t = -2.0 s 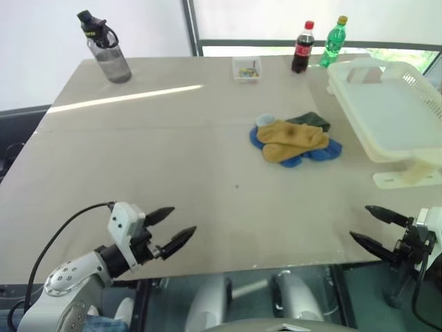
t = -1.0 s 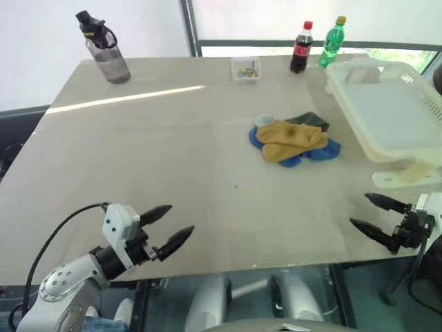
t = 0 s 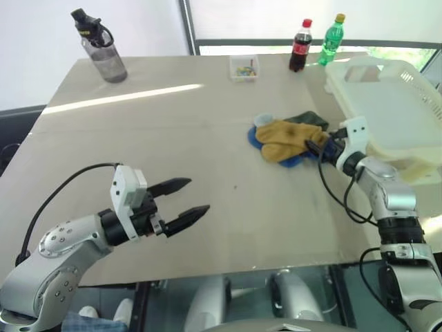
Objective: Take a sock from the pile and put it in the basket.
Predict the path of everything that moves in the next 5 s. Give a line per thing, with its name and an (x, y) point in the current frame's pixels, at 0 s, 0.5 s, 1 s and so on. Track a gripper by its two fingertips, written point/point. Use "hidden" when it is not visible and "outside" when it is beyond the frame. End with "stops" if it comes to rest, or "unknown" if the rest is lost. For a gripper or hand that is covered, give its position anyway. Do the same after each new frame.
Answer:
mustard yellow sock: (291, 134) (291, 133) (294, 142) (308, 179) (322, 189) (280, 203) (258, 207) (256, 207) (257, 203) (265, 196) (261, 199)
right gripper: (325, 133)/(305, 141) (320, 130)/(310, 134) (319, 138)/(316, 140) (331, 180)/(329, 183) (352, 176)/(351, 178) (276, 194)/(274, 196) (247, 191)/(245, 193) (271, 187)/(262, 197) (283, 188)/(275, 200) (300, 187)/(291, 201) (330, 146)/(321, 153)

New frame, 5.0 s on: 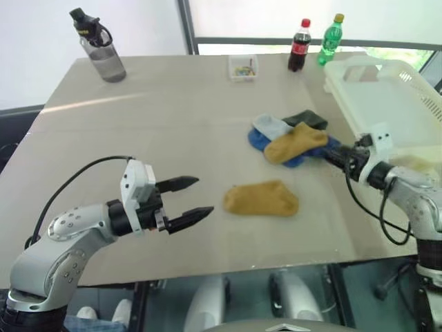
mustard yellow sock: (296, 144) (296, 144) (296, 144) (296, 144) (296, 142) (294, 142) (266, 155) (247, 161) stops
left gripper: (200, 179)/(215, 207) (201, 174)/(215, 202) (203, 174)/(218, 203) (203, 175)/(218, 203) (203, 175)/(218, 203) (203, 175)/(218, 203) (203, 175)/(218, 203) (203, 175)/(218, 203) (199, 172)/(216, 198) (186, 163)/(208, 178) (201, 160)/(221, 169)
right gripper: (330, 146)/(321, 153) (309, 145)/(296, 151) (283, 152)/(270, 162) (274, 160)/(269, 165) (278, 151)/(264, 163) (277, 156)/(274, 158) (248, 166)/(246, 169) (227, 169)/(221, 174) (236, 156)/(219, 167) (281, 150)/(263, 163) (282, 151)/(264, 164)

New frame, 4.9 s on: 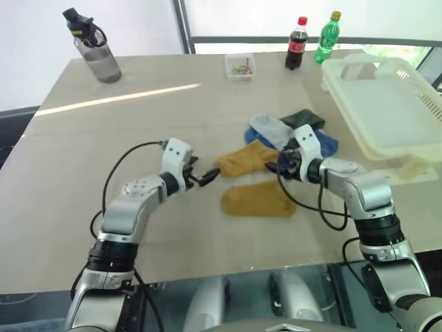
mustard yellow sock: (247, 159) (247, 160) (247, 160) (248, 160) (248, 160) (248, 160) (247, 160) (248, 160) (249, 159) (252, 167) (255, 177)
left gripper: (198, 158)/(220, 169) (213, 167)/(222, 171) (221, 172)/(226, 173) (224, 171)/(229, 173) (224, 171)/(228, 172) (224, 170)/(226, 172) (225, 171)/(227, 173) (230, 174)/(238, 179) (233, 174)/(237, 177) (232, 182)/(235, 184) (230, 191)/(233, 193)
right gripper: (282, 151)/(264, 164) (281, 151)/(263, 163) (280, 150)/(262, 163) (279, 150)/(261, 162) (278, 151)/(261, 162) (276, 152)/(262, 162) (272, 157)/(268, 159) (271, 158)/(269, 160) (271, 158)/(269, 160) (276, 165)/(273, 167) (282, 175)/(279, 177)

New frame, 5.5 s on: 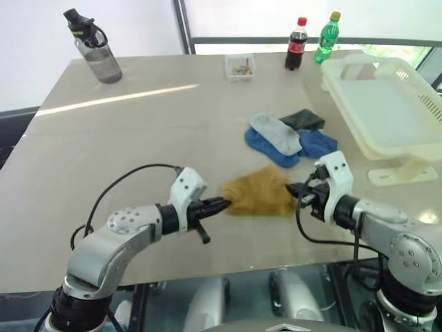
mustard yellow sock: (258, 187) (258, 193) (260, 196) (260, 196) (260, 197) (261, 198) (262, 199) (261, 199) (260, 199) (259, 199) (262, 197)
left gripper: (229, 200)/(231, 202) (230, 203)/(232, 205) (231, 205)/(234, 207) (231, 206)/(233, 208) (230, 207)/(233, 209) (230, 206)/(233, 209) (227, 198)/(238, 211) (209, 193)/(222, 201) (218, 189)/(228, 194) (235, 186)/(240, 190) (251, 188)/(253, 191)
right gripper: (287, 184)/(285, 186) (288, 193)/(286, 195) (291, 197)/(288, 199) (294, 188)/(287, 194) (297, 180)/(286, 188) (294, 177)/(280, 189) (289, 189)/(275, 202) (288, 191)/(274, 203) stops

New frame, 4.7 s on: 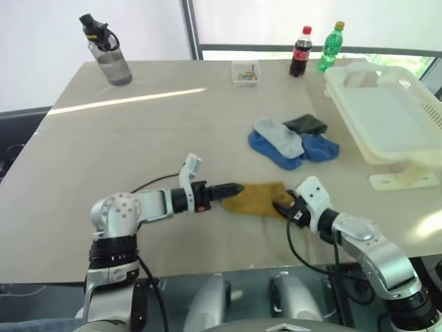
mustard yellow sock: (259, 201) (266, 200) (271, 200) (274, 199) (276, 199) (278, 199) (278, 198) (275, 197) (274, 196) (273, 197) (282, 184)
mustard yellow sock: (258, 199) (265, 197) (271, 196) (274, 196) (275, 196) (277, 196) (278, 196) (275, 195) (274, 194) (273, 195) (282, 182)
left gripper: (242, 185)/(244, 188) (256, 189)/(258, 191) (265, 185)/(267, 187) (279, 184)/(281, 186) (280, 180)/(282, 181) (284, 181)/(286, 183) (284, 179)/(286, 182) (259, 175)/(265, 184) (224, 179)/(232, 205) (219, 178)/(225, 207) (225, 171)/(232, 200)
right gripper: (287, 190)/(272, 203) (285, 189)/(271, 202) (285, 189)/(274, 203) (290, 183)/(278, 199) (297, 180)/(281, 191) (300, 184)/(277, 195) (292, 189)/(270, 200) (290, 189)/(267, 198) (284, 191)/(270, 197) (278, 194)/(273, 196) (287, 181)/(284, 183)

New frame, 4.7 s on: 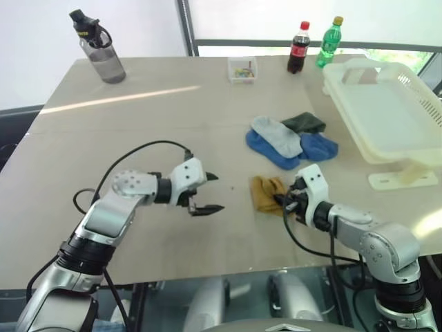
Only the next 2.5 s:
mustard yellow sock: (273, 197) (289, 175) (336, 126) (394, 113) (404, 120) (404, 122)
mustard yellow sock: (272, 195) (288, 173) (335, 124) (393, 111) (403, 118) (404, 120)
left gripper: (220, 178)/(225, 207) (229, 167)/(237, 196) (240, 146)/(253, 175) (244, 138)/(259, 165) (244, 141)/(259, 167) (225, 162)/(241, 188)
right gripper: (277, 194)/(274, 196) (294, 173)/(290, 174) (341, 124)/(337, 126) (400, 111)/(397, 113) (423, 104)/(406, 109) (364, 143)/(350, 154)

